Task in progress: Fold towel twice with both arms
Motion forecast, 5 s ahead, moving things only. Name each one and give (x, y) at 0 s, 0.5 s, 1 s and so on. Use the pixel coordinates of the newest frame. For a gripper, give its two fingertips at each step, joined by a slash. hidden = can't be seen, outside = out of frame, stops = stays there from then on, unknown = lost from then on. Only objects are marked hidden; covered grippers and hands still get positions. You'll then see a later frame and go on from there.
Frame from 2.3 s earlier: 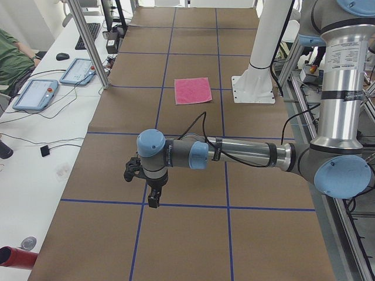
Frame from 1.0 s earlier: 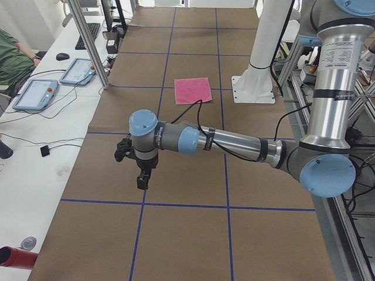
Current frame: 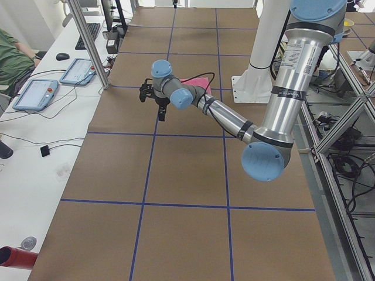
robot's left gripper: (163, 120)/(165, 106) (191, 103)/(187, 90) (207, 100)/(203, 88) (210, 99)/(205, 87) (210, 101)/(205, 90) (211, 103)/(207, 93) (211, 101)/(208, 93) (210, 97)/(210, 96) (208, 93)/(208, 93) (203, 91)/(203, 91) (200, 92)/(200, 92)
robot's right gripper: (176, 8)/(175, 4) (175, 14)/(175, 11) (176, 25)/(177, 23) (178, 31)/(178, 29) (178, 31)/(179, 30) (178, 31)/(178, 30) (178, 31)/(179, 30) (178, 32)/(179, 30) (180, 39)/(181, 38) (184, 54)/(186, 52) (188, 61)/(190, 59)

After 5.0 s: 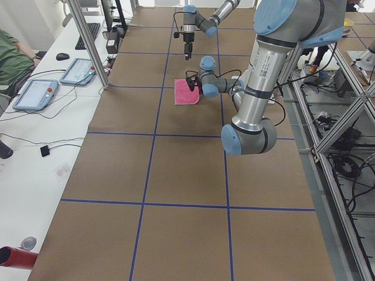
robot's left gripper: (200, 92)/(200, 92) (200, 92)/(200, 92) (200, 92)/(200, 92) (200, 93)/(200, 93) (200, 93)/(200, 93) (200, 93)/(200, 93) (200, 93)/(200, 93) (200, 93)/(200, 93) (197, 92)/(197, 92) (194, 93)/(194, 92) (189, 93)/(189, 93)
robot's right gripper: (187, 60)/(190, 58) (192, 66)/(196, 64) (200, 72)/(204, 71) (204, 77)/(208, 75) (206, 79)/(209, 76) (206, 80)/(209, 78) (207, 80)/(209, 79) (208, 79)/(208, 79) (204, 77)/(204, 77) (196, 75)/(196, 75) (189, 76)/(189, 76)

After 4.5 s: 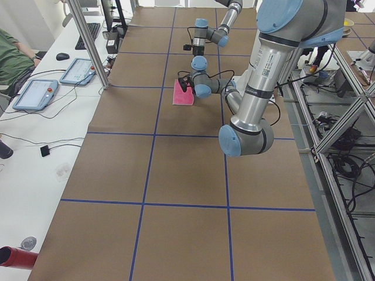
robot's left gripper: (193, 93)/(193, 93) (189, 93)/(189, 93) (186, 94)/(186, 94) (183, 94)/(183, 94) (181, 96)/(181, 96) (181, 97)/(181, 97) (181, 98)/(181, 97) (181, 97)/(181, 97) (180, 97)/(180, 97) (182, 101)/(178, 92) (179, 100)/(174, 89)
robot's right gripper: (196, 75)/(196, 75) (188, 76)/(188, 76) (184, 76)/(184, 76) (182, 77)/(182, 77) (180, 76)/(180, 76) (180, 76)/(180, 76) (178, 78)/(178, 78) (178, 77)/(178, 77) (178, 77)/(178, 77) (177, 77)/(180, 77) (175, 75)/(182, 74)

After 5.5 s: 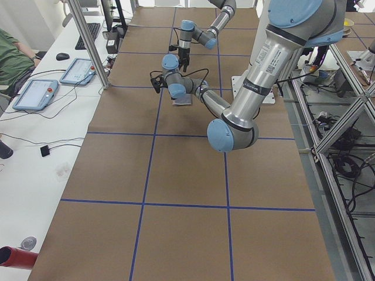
pink and grey towel: (182, 92) (182, 92) (182, 92) (182, 92) (182, 92) (182, 92) (183, 93) (187, 95) (191, 97) (195, 99) (195, 99)
robot's left gripper: (172, 98)/(166, 87) (170, 99)/(164, 87) (170, 99)/(164, 88) (170, 100)/(164, 88) (170, 100)/(164, 88) (169, 100)/(163, 88) (168, 100)/(162, 88) (166, 100)/(160, 88) (166, 105)/(160, 93) stops
robot's right gripper: (178, 75)/(184, 72) (183, 77)/(188, 74) (184, 79)/(189, 75) (185, 80)/(188, 77) (185, 80)/(188, 78) (187, 79)/(187, 79) (189, 79)/(189, 79) (202, 86)/(202, 86) (210, 93)/(210, 93) (210, 97)/(211, 95) (205, 91)/(208, 89)

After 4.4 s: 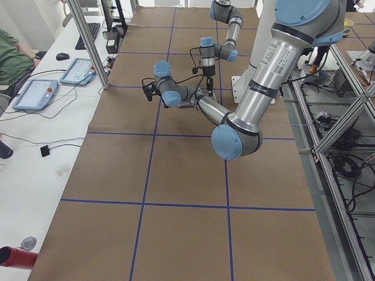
robot's left gripper: (166, 107)/(160, 94) (165, 107)/(159, 94) (169, 108)/(163, 95) (190, 103)/(182, 92) (212, 104)/(204, 94) (219, 105)/(212, 95) (219, 105)/(213, 97) (218, 104)/(214, 98) (216, 100)/(216, 100) (214, 94)/(213, 94) (198, 91)/(198, 91)
robot's right gripper: (210, 97)/(211, 96) (207, 94)/(210, 91) (189, 75)/(193, 74) (176, 59)/(179, 58) stops

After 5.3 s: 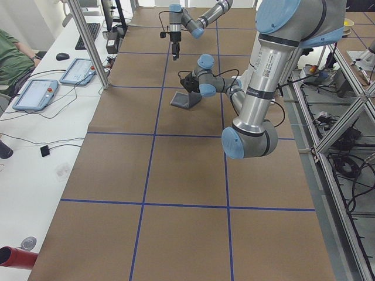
pink and grey towel: (187, 98) (182, 98) (178, 97) (176, 97) stops
robot's left gripper: (190, 90)/(190, 90) (179, 88)/(179, 88) (176, 85)/(176, 85) (170, 84)/(170, 84) (163, 90)/(163, 90) (161, 92)/(161, 92) (161, 95)/(161, 95) (163, 95)/(163, 95) (167, 93)/(167, 92) (167, 94)/(163, 90) (160, 94)/(151, 83)

